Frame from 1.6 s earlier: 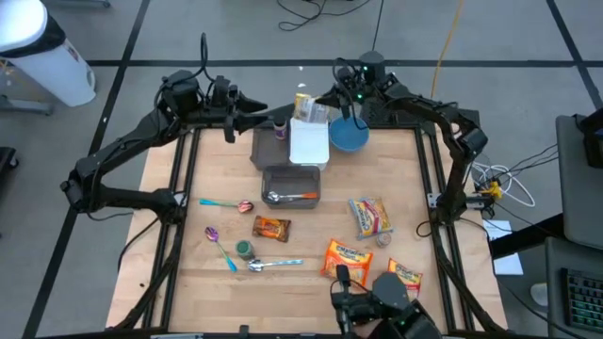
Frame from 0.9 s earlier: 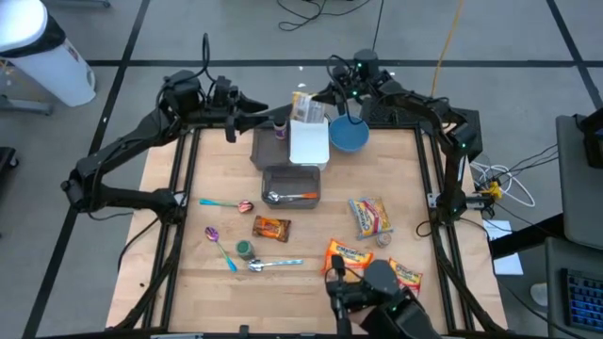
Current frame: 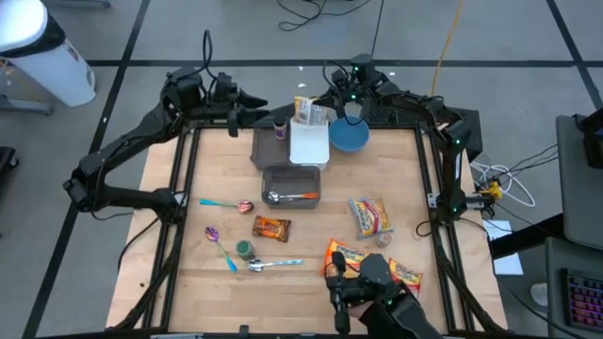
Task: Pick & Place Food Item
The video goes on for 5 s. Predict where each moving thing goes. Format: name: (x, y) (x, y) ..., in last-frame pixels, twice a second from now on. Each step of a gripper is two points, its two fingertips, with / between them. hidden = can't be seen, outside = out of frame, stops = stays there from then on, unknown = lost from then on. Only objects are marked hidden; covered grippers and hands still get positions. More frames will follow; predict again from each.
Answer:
robot's left gripper: (267, 102)/(268, 112) (266, 102)/(268, 111) (264, 98)/(265, 106) (271, 103)/(272, 110) (273, 102)/(274, 109) (273, 102)/(274, 109) (273, 102)/(274, 109) (258, 97)/(258, 101) (222, 114)/(226, 122) (204, 155)/(209, 164) (205, 183)/(211, 192)
robot's right gripper: (313, 101)/(313, 101) (312, 105)/(312, 105) (311, 107)/(311, 107) (311, 108)/(311, 108) (311, 108)/(311, 108) (311, 108)/(312, 104) (308, 97)/(309, 92) (313, 76)/(314, 71) (325, 82)/(325, 74) (286, 143)/(287, 129) (265, 166)/(266, 153)

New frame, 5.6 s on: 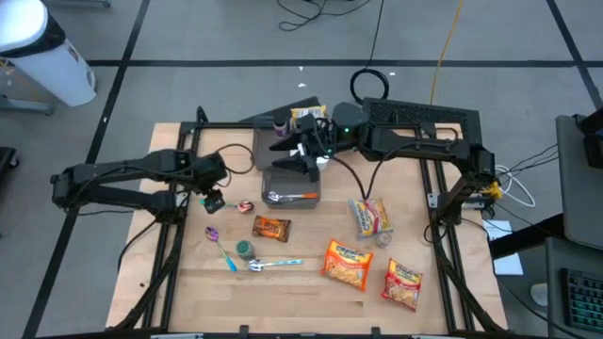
iridescent spoon with teal handle: (228, 204) (228, 204) (228, 204) (228, 204) (228, 204) (228, 205) (227, 209) (227, 209) (237, 183) (255, 149) (277, 142)
robot's left gripper: (215, 186)/(221, 198) (223, 196)/(225, 209) (222, 201)/(225, 213) (230, 198)/(234, 210) (229, 203)/(232, 215) (230, 205)/(232, 214) (231, 211)/(231, 211) (228, 211)/(228, 211) (232, 190)/(232, 191) (263, 135)/(264, 135) (299, 124)/(300, 124)
robot's right gripper: (274, 161)/(271, 147) (289, 162)/(284, 148) (307, 161)/(301, 150) (316, 155)/(311, 142) (315, 156)/(311, 143) (315, 156)/(311, 144) (315, 156)/(311, 144) (315, 156)/(310, 144) (315, 156)/(310, 145) (308, 164)/(307, 151) (305, 150)/(312, 137)

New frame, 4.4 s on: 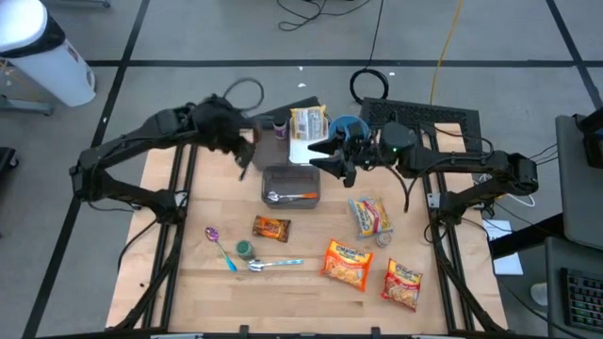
iridescent spoon with teal handle: (251, 151) (272, 143) (294, 136) (308, 132) (308, 132) (309, 131) (320, 116) (332, 99) (311, 96) (279, 111) (280, 134)
robot's left gripper: (255, 145)/(255, 146) (293, 124)/(293, 124) (308, 125)/(308, 125) (309, 127)/(309, 127) (309, 127)/(309, 127) (310, 127)/(312, 130) (307, 117)/(309, 124) (274, 111)/(273, 122) (231, 124)/(228, 138) (232, 149)/(227, 161) (219, 142)/(216, 152)
robot's right gripper: (310, 161)/(308, 148) (304, 156)/(309, 143) (304, 149)/(311, 137) (305, 147)/(309, 140) (307, 143)/(307, 143) (306, 142)/(306, 142) (306, 143)/(306, 143) (326, 115)/(326, 115) (310, 113)/(310, 113) (280, 134)/(280, 134) (286, 165)/(286, 165)

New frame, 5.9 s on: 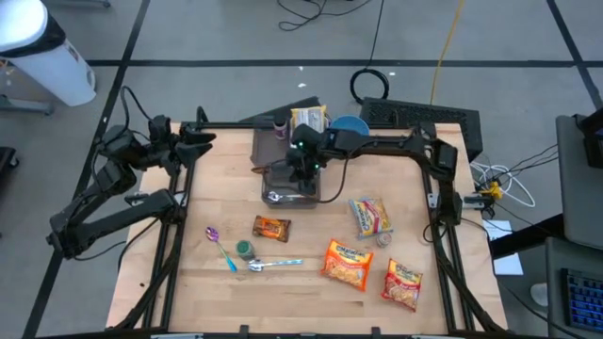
iridescent spoon with teal handle: (282, 175) (285, 182) (287, 188) stops
robot's left gripper: (218, 136)/(214, 144) (225, 137)/(221, 146) (228, 140)/(225, 148) (228, 140)/(225, 148) (228, 140)/(225, 148) (229, 140)/(225, 148) (228, 141)/(225, 149) (227, 142)/(222, 150) (225, 136)/(219, 146) (222, 136)/(216, 147) (203, 135)/(203, 147)
robot's right gripper: (290, 181)/(290, 181) (293, 192)/(293, 192) (298, 195)/(298, 195) (297, 193)/(297, 193) (296, 194)/(296, 193) (292, 194)/(292, 188) (284, 180)/(285, 175) (265, 157)/(268, 148) (256, 148)/(260, 137) (260, 139)/(264, 125) (302, 126)/(308, 109)

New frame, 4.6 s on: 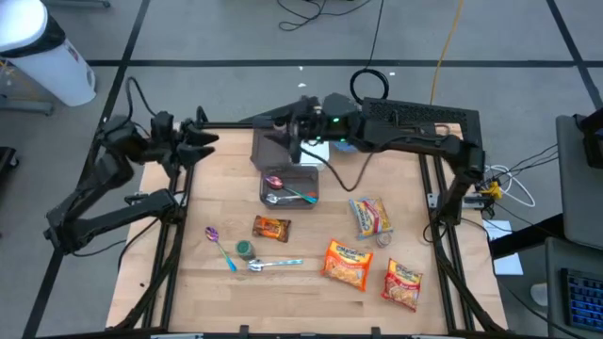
robot's left gripper: (220, 137)/(216, 148) (201, 136)/(201, 147) (207, 144)/(208, 151) (219, 139)/(220, 146) (226, 143)/(227, 149) (226, 142)/(226, 148) (228, 142)/(226, 150) (222, 158)/(220, 166) (205, 180)/(207, 188) (213, 196)/(215, 206) (217, 193)/(221, 204)
robot's right gripper: (267, 134)/(271, 119) (306, 126)/(313, 109) (327, 139)/(333, 129) (327, 140)/(333, 131) (327, 140)/(333, 130) (327, 140)/(333, 131) (327, 140)/(333, 131) (325, 144)/(331, 135) (324, 146)/(330, 138) (323, 152)/(330, 143) (323, 155)/(330, 146)

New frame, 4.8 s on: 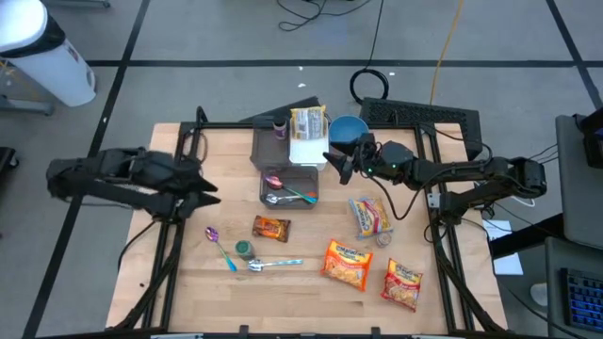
robot's left gripper: (219, 190)/(221, 201) (230, 214)/(235, 223) (237, 246)/(245, 256) (222, 245)/(233, 256) (208, 249)/(218, 260) (213, 246)/(223, 258) (212, 243)/(225, 260) (212, 244)/(225, 261) (228, 247)/(238, 263) (239, 243)/(248, 259) (245, 244)/(254, 260)
robot's right gripper: (323, 153)/(330, 144) (321, 166)/(325, 155) (321, 184)/(322, 173) (320, 175)/(323, 165) (321, 166)/(327, 159) (321, 166)/(327, 161) (322, 168)/(328, 162) (322, 169)/(328, 162) (321, 175)/(327, 168) stops

